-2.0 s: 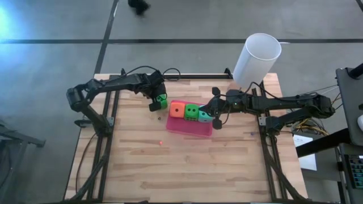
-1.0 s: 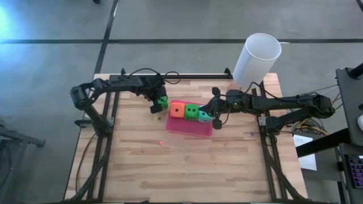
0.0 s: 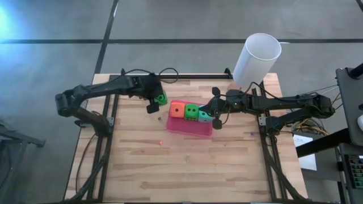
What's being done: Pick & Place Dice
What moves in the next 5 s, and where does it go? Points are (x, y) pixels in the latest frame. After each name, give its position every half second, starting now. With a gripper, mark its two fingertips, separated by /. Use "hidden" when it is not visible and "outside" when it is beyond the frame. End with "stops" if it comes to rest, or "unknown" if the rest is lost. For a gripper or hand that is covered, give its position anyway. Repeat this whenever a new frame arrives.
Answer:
green foam die: (160, 99) (165, 112) (172, 119) (175, 120) (178, 121) (179, 121) (178, 121) stops
robot's left gripper: (156, 92)/(159, 104) (163, 104)/(164, 119) (171, 112)/(171, 127) (175, 112)/(174, 127) (180, 113)/(178, 128) (178, 114)/(177, 129) (177, 113)/(177, 128) stops
robot's right gripper: (199, 109)/(199, 109) (199, 109)/(199, 109) (199, 109)/(199, 109) (199, 109)/(199, 109) (199, 109)/(199, 109) (199, 109)/(199, 109) (199, 109)/(199, 109) (199, 109)/(199, 109) (199, 109)/(199, 109) (196, 111)/(196, 111) (182, 117)/(182, 117)

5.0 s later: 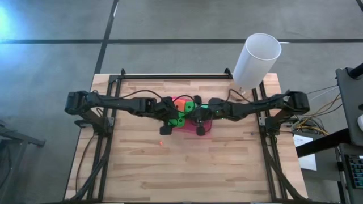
green foam die: (177, 119) (177, 119) (177, 119) (177, 119) (176, 119) (174, 119) (173, 118) (170, 118) stops
orange foam die: (178, 107) (178, 106) (178, 106) (177, 106) (177, 105) (175, 105) stops
light blue foam die: (205, 112) hidden hidden hidden hidden hidden hidden hidden hidden (197, 111) hidden
robot's left gripper: (176, 112)/(176, 126) (176, 112)/(175, 126) (176, 112)/(176, 127) (176, 112)/(175, 127) (175, 112)/(175, 127) (176, 112)/(175, 127) (176, 112)/(175, 127) (167, 108)/(167, 123) (160, 107)/(161, 122) stops
robot's right gripper: (182, 117)/(182, 117) (175, 120)/(175, 120) (175, 120)/(175, 120) (176, 119)/(176, 119) (174, 116)/(174, 116) (175, 116)/(175, 116) (177, 116)/(177, 116) (176, 116)/(176, 116) (170, 117)/(170, 117) (169, 119)/(169, 119) (180, 115)/(180, 115)

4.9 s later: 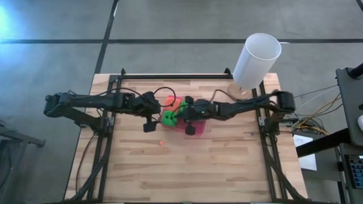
robot's left gripper: (160, 107)/(161, 122) (159, 107)/(160, 122) (150, 110)/(153, 123) (149, 111)/(153, 123) (150, 111)/(155, 122) (149, 111)/(155, 121) (149, 113)/(154, 120) (151, 114)/(153, 117) stops
robot's right gripper: (175, 117)/(175, 117) (193, 117)/(193, 117) (200, 118)/(200, 118) (200, 118)/(200, 118) (202, 116)/(202, 116) stops

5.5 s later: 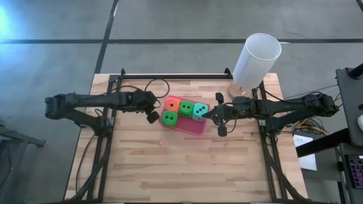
robot's left gripper: (153, 106)/(154, 107) (169, 111)/(169, 112) (180, 122)/(180, 123) (181, 122)/(182, 126) (178, 119)/(179, 126) (178, 116)/(179, 124) (177, 116)/(177, 123) (176, 116)/(177, 123) (178, 114)/(179, 122) (172, 120)/(172, 122) (167, 121)/(167, 122)

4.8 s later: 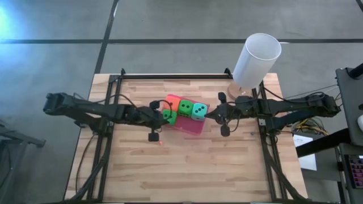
robot's right gripper: (205, 116)/(205, 116) (206, 118)/(206, 118) (212, 122)/(212, 122) (214, 124)/(214, 120) (215, 121)/(216, 114) (217, 113)/(219, 107) (213, 111)/(214, 105) (209, 108)/(209, 104) (207, 109)/(208, 105) (208, 108)/(208, 107) (212, 108)/(212, 107)

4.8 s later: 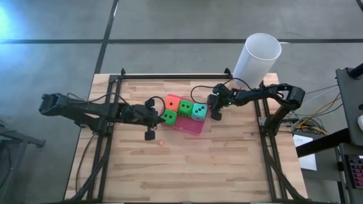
robot's right gripper: (208, 108)/(208, 106) (215, 108)/(215, 106) (213, 113)/(213, 111) (204, 122)/(204, 120) (198, 125)/(198, 123) (197, 123)/(196, 118) (197, 121)/(198, 115) (199, 118)/(199, 112) (198, 122)/(198, 117) (205, 124)/(204, 119) (218, 133)/(218, 131)

